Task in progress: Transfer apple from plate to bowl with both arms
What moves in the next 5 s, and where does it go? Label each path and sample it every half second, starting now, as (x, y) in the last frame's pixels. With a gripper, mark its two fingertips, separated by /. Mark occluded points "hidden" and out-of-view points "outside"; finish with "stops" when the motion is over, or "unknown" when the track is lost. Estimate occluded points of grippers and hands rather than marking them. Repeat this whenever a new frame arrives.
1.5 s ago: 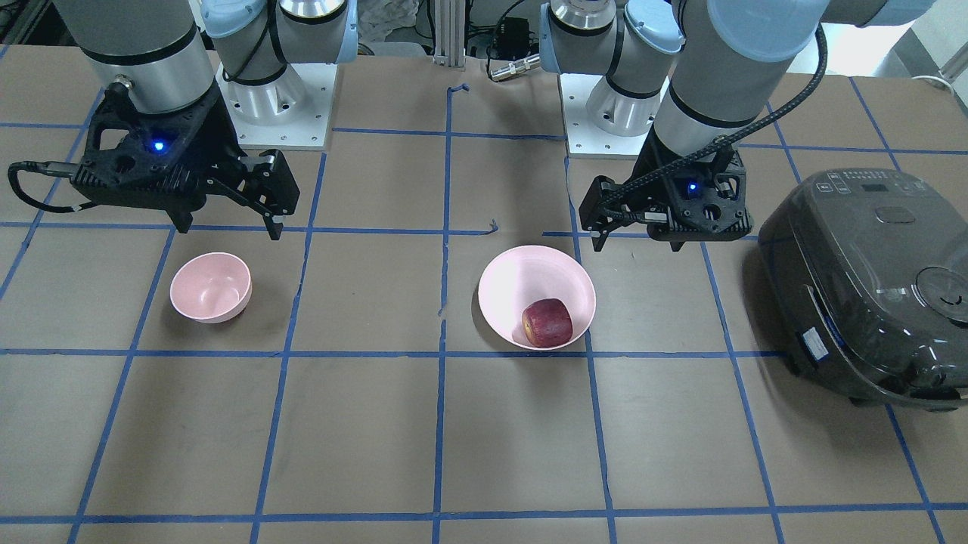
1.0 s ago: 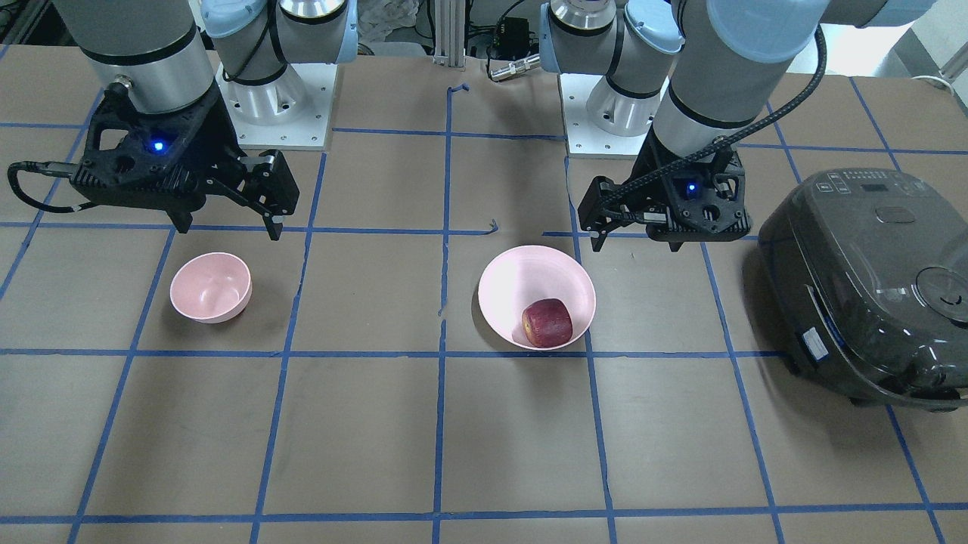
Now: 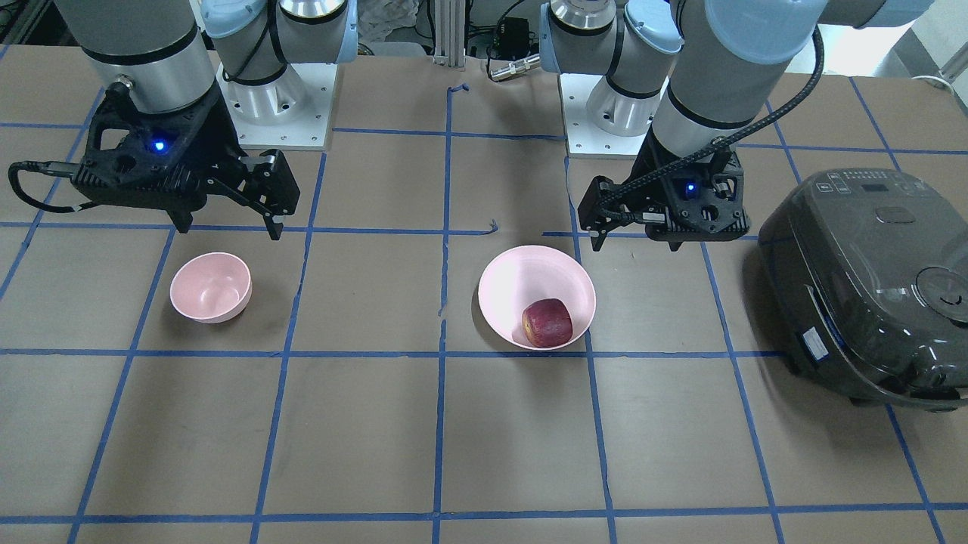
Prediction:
small pink bowl: (210, 287) (210, 287) (210, 287) (210, 287) (210, 287) (210, 287) (210, 287) (219, 289) (247, 294) (275, 300) (331, 295)
robot's left gripper: (670, 241)/(602, 243) (670, 241)/(602, 243) (667, 245)/(600, 247) (665, 249)/(599, 252) (655, 258)/(590, 261) (647, 260)/(583, 264) (632, 264)/(570, 269) (602, 284)/(547, 290) (579, 307)/(529, 317) (579, 310)/(530, 320) (569, 316)/(533, 322)
robot's right gripper: (275, 233)/(191, 227) (276, 233)/(192, 227) (276, 233)/(192, 227) (263, 236)/(180, 230) (177, 253)/(94, 250) (155, 286)/(88, 285) (195, 293)/(142, 293) (187, 292)/(178, 293) (182, 293)/(179, 293) (229, 303)/(227, 303) (325, 294)/(322, 294)

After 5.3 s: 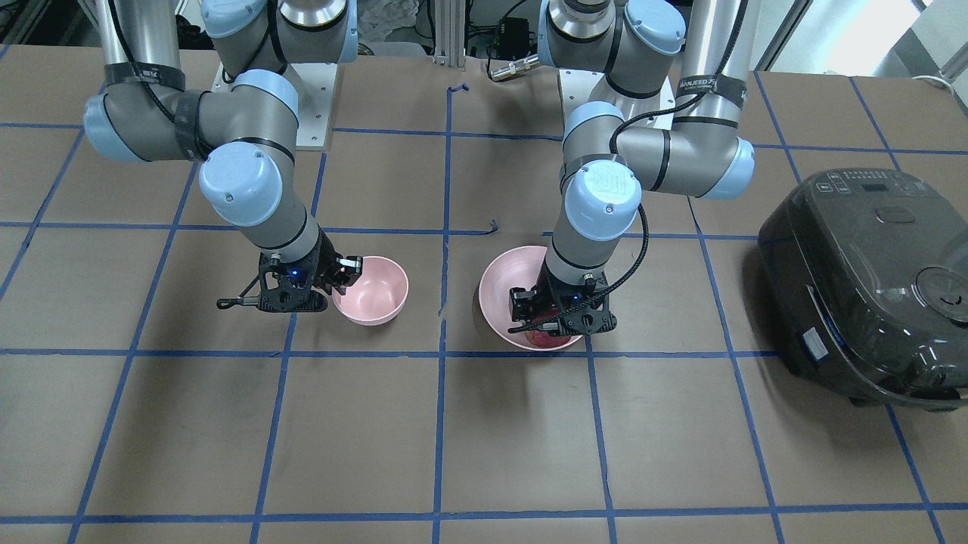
dark red apple: (546, 323) (541, 326) (482, 317) (426, 304) (377, 292) stops
robot's left gripper: (570, 315)/(534, 321) (556, 316)/(519, 320) (500, 307)/(462, 310) (435, 291)/(396, 295) (403, 283)/(364, 289) (399, 287)/(361, 292) (407, 290)/(366, 297) (422, 286)/(367, 293) (504, 273)/(444, 271) (640, 249)/(573, 243) (700, 233)/(627, 231)
robot's right gripper: (342, 290)/(334, 290) (345, 298)/(305, 299) (287, 281)/(212, 279) (261, 228)/(174, 224) (262, 216)/(176, 210) stops

